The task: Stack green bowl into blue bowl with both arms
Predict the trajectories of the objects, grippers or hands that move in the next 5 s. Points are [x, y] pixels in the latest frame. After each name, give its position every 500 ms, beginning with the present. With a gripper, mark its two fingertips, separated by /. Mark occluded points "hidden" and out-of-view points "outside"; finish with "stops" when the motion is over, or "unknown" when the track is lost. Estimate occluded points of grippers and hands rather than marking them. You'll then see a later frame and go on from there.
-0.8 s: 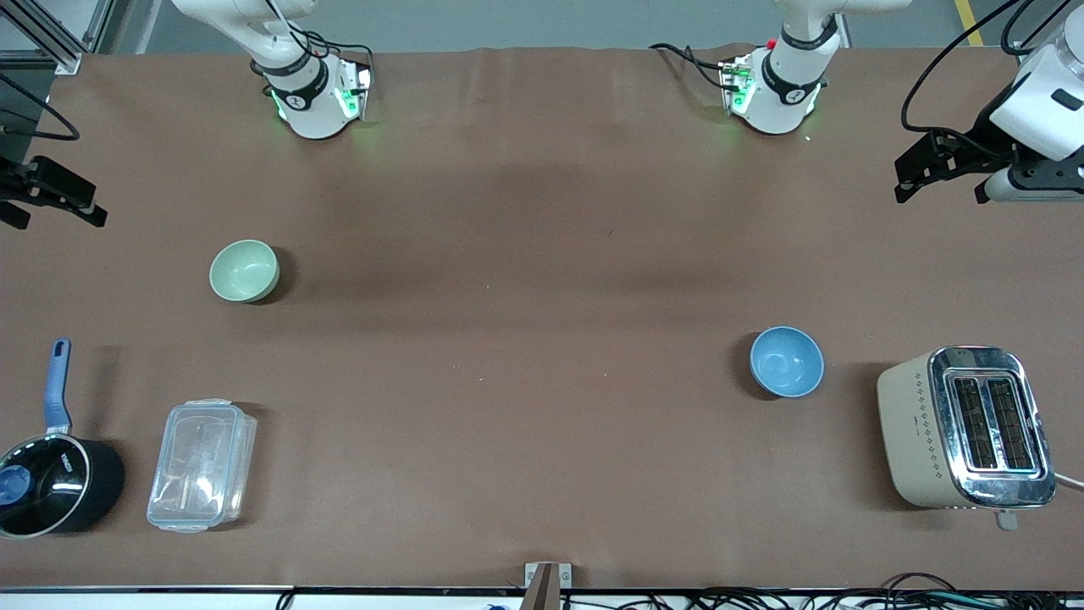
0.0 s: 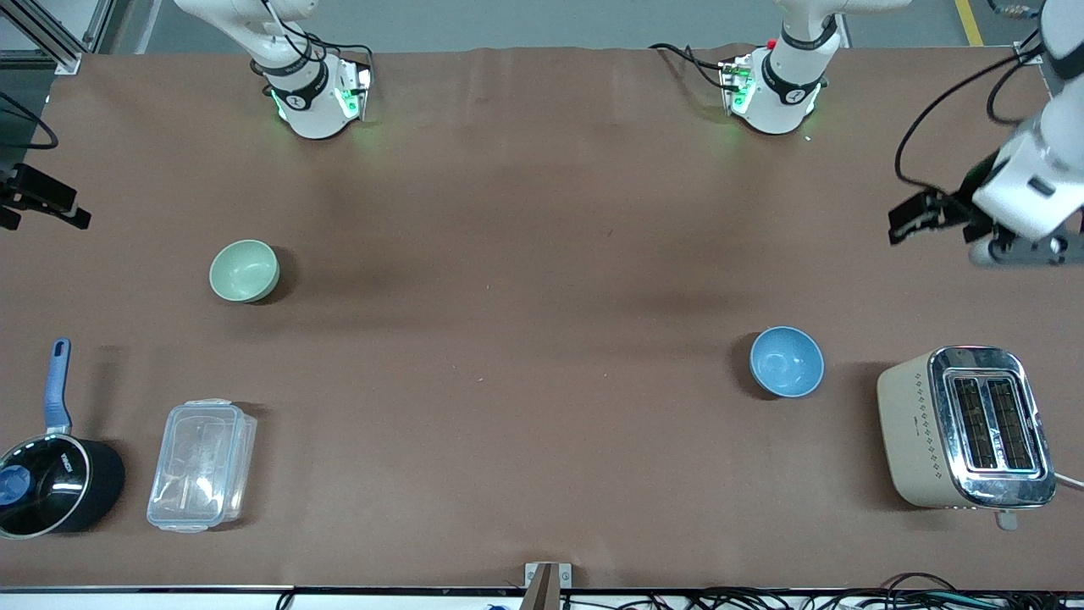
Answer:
green bowl: [244, 271] [244, 271] [244, 271] [244, 271] [243, 272] [243, 271] [241, 266] [256, 263] [302, 263] [347, 263] [405, 268]
blue bowl: [786, 361] [786, 361] [786, 361] [785, 362] [772, 359] [696, 335] [598, 306] [544, 293] [537, 292] [530, 292] [528, 291]
robot's left gripper: [894, 239]/[962, 237] [859, 329]/[917, 326] [819, 366]/[868, 364] [803, 366]/[828, 365] [809, 366]/[812, 366] [731, 339]/[734, 339] [615, 295]/[618, 295] [564, 288]/[566, 288] [552, 284]/[555, 283] [542, 315]/[576, 305] [647, 374]/[698, 355]
robot's right gripper: [21, 224]/[86, 223] [21, 260]/[73, 259] [59, 274]/[101, 274] [140, 279]/[174, 278] [190, 277]/[214, 274] [217, 273]/[221, 273] [213, 267]/[216, 267] [220, 260]/[221, 260] [249, 255]/[250, 255] [315, 259]/[317, 259] [414, 266]/[415, 266]

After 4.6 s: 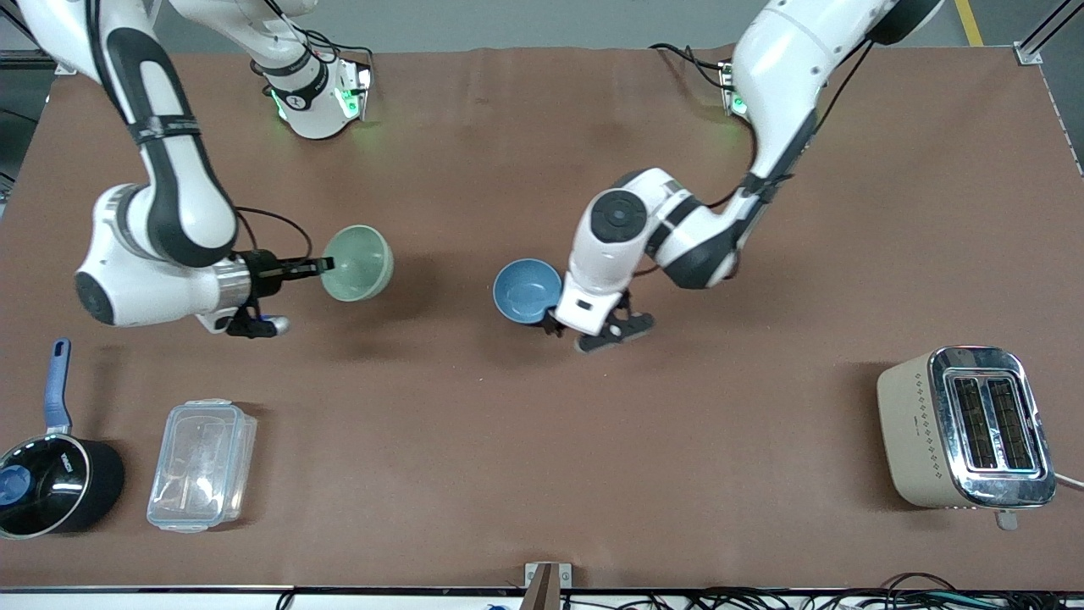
green bowl: [357, 263] [419, 269] [481, 275] [523, 284] stops
robot's left gripper: [559, 333]/[600, 319] [675, 373]/[729, 356] [796, 334]/[864, 327] [860, 278]/[935, 281] [911, 219]/[985, 223] [902, 210]/[975, 215] [882, 207]/[956, 215] [874, 207]/[948, 216] [880, 205]/[954, 214] [884, 200]/[960, 209] [885, 199]/[960, 207]
robot's right gripper: [333, 262]/[334, 262] [435, 266]/[436, 267] [485, 267]/[487, 267] [497, 273]/[498, 273] [493, 260]/[513, 269] [375, 245]/[419, 256] [259, 226]/[309, 240] [136, 248]/[186, 256] [51, 252]/[111, 257] [27, 241]/[90, 245] [22, 240]/[84, 245]

